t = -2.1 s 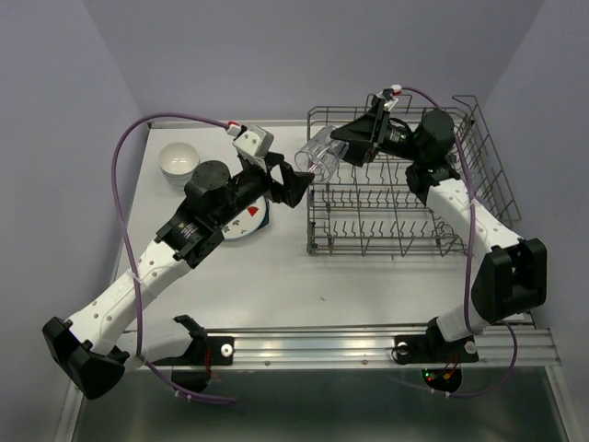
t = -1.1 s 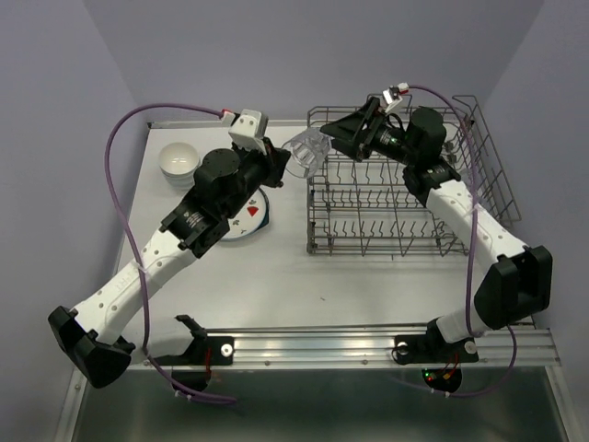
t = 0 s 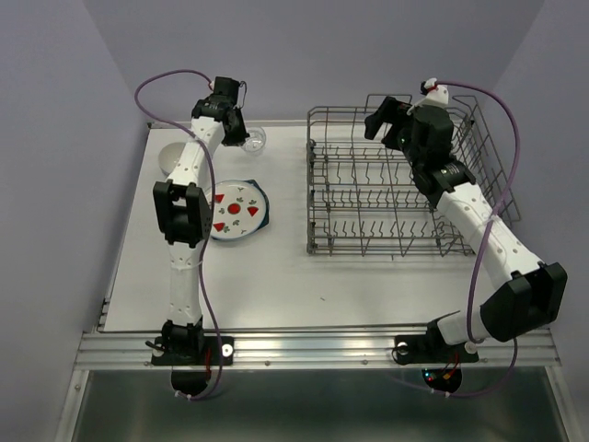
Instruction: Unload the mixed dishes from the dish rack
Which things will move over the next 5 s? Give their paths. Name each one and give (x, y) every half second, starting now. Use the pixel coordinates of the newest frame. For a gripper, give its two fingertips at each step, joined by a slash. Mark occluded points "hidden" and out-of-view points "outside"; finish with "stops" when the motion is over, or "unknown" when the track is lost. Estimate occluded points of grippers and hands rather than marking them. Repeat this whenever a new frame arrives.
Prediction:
clear drinking glass: (253, 141) (241, 151) (240, 156) stops
robot's left gripper: (240, 144)/(240, 144) (231, 153)/(231, 153) (226, 160)/(233, 158) (218, 157)/(240, 150) (251, 120)/(284, 114) (286, 185)/(316, 183) (304, 190)/(318, 189) (311, 194)/(313, 194) stops
robot's right gripper: (367, 117)/(398, 125) (368, 120)/(400, 127) (370, 122)/(402, 128) (373, 121)/(405, 127) (415, 116)/(448, 130) (446, 149)/(475, 168) (460, 167)/(487, 188) (455, 175)/(481, 195) (454, 171)/(480, 189) stops

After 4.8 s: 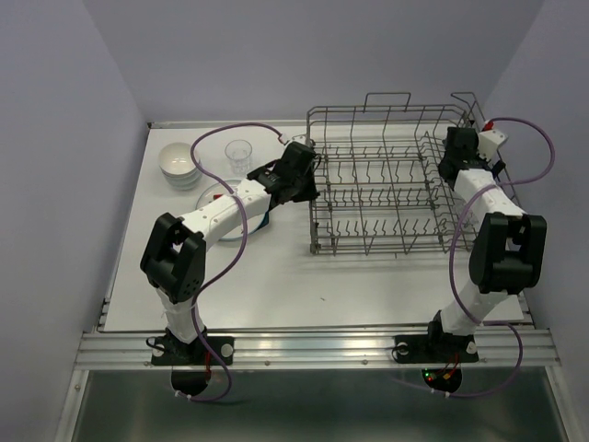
clear drinking glass: hidden hidden hidden hidden hidden (422, 147) (376, 122) (338, 145) (330, 149) (312, 149) (244, 161)
robot's left gripper: (313, 194)/(315, 193) (313, 194)/(315, 193) (312, 194)/(315, 193) (312, 193)/(314, 193) (310, 192)/(312, 192) (294, 180)/(318, 179) (280, 136)/(313, 146) (300, 137)/(327, 159) (319, 139)/(321, 141) (302, 149)/(304, 149) (211, 178)/(213, 177)
robot's right gripper: (456, 168)/(482, 185) (452, 166)/(476, 182) (459, 169)/(478, 182) (462, 159)/(483, 172) (448, 150)/(470, 160) (423, 131)/(443, 140) (385, 113)/(387, 119) (356, 128)/(346, 135) (346, 133)/(336, 143) (333, 130)/(331, 139) (344, 125)/(364, 133)

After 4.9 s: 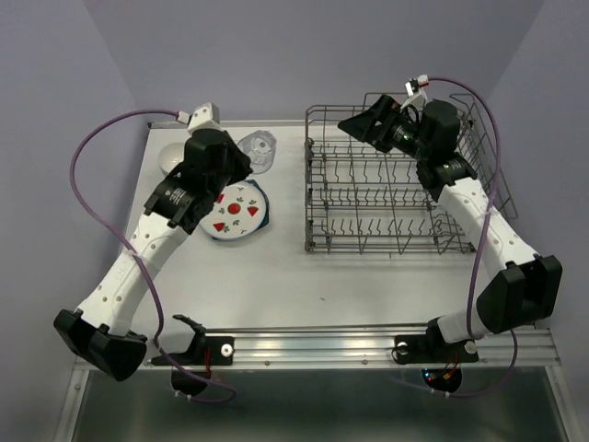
clear drinking glass: (255, 152) (200, 195) (169, 219) stops
robot's left gripper: (245, 159)/(247, 158) (162, 221)/(163, 219) (161, 234)/(162, 232) (157, 236)/(172, 214) (142, 211)/(160, 183) (224, 170)/(254, 156) (289, 187)/(319, 184) (308, 195)/(313, 195) (309, 195)/(311, 195) (313, 195)/(315, 195) (315, 196)/(317, 195)
robot's right gripper: (338, 125)/(354, 132) (354, 122)/(378, 129) (361, 122)/(389, 130) (363, 122)/(391, 129) (377, 115)/(408, 122) (428, 120)/(460, 138) (452, 157)/(482, 177) (468, 172)/(495, 196) (463, 180)/(488, 204) (464, 186)/(488, 209) (467, 195)/(493, 216)

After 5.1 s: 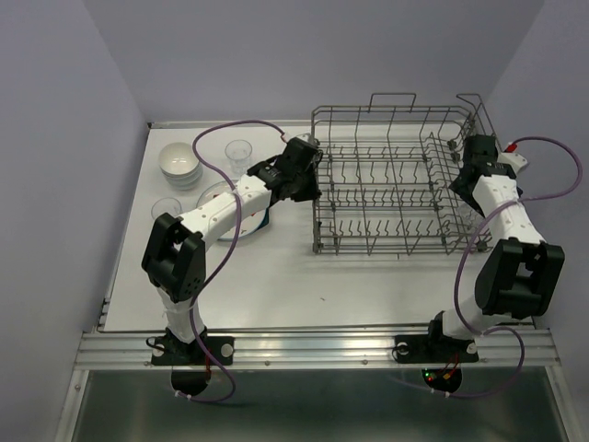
clear drinking glass: (471, 215) (472, 215) hidden hidden hidden (412, 155) (392, 151) (371, 154) (356, 160) (351, 163) (331, 157)
robot's left gripper: (315, 196)/(318, 195) (317, 196)/(319, 196) (317, 196)/(319, 196) (317, 196)/(319, 196) (294, 204)/(323, 199) (289, 164)/(320, 169) (309, 171)/(326, 203) (326, 154)/(343, 187) (337, 147)/(353, 177) (339, 151)/(339, 152) (320, 156)/(321, 156)
robot's right gripper: (468, 197)/(493, 218) (473, 200)/(488, 216) (467, 194)/(484, 206) (461, 177)/(479, 186) (456, 160)/(475, 169) (424, 149)/(443, 156) (399, 138)/(415, 143) (378, 142)/(388, 146) (371, 148)/(378, 153) (373, 157)/(375, 160) (376, 146)/(393, 151)

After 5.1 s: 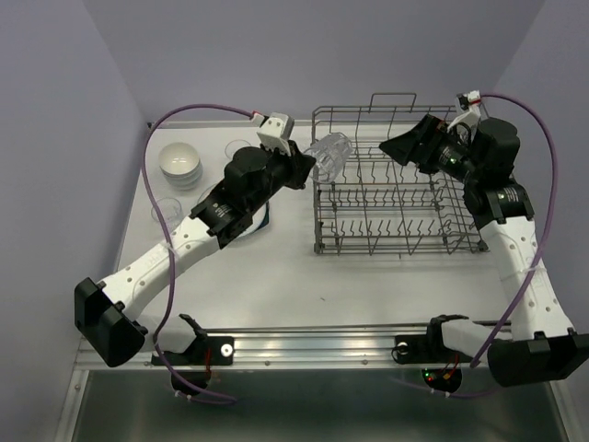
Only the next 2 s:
clear drinking glass: (329, 157) (258, 236) (222, 252) (215, 255) (214, 255)
robot's left gripper: (312, 159)/(313, 159) (243, 244)/(245, 243) (210, 266)/(211, 265) (193, 269)/(218, 248) (171, 195)/(199, 172)
robot's right gripper: (380, 144)/(400, 150) (401, 151)/(429, 162) (410, 150)/(440, 162) (412, 152)/(442, 163) (430, 151)/(461, 167)

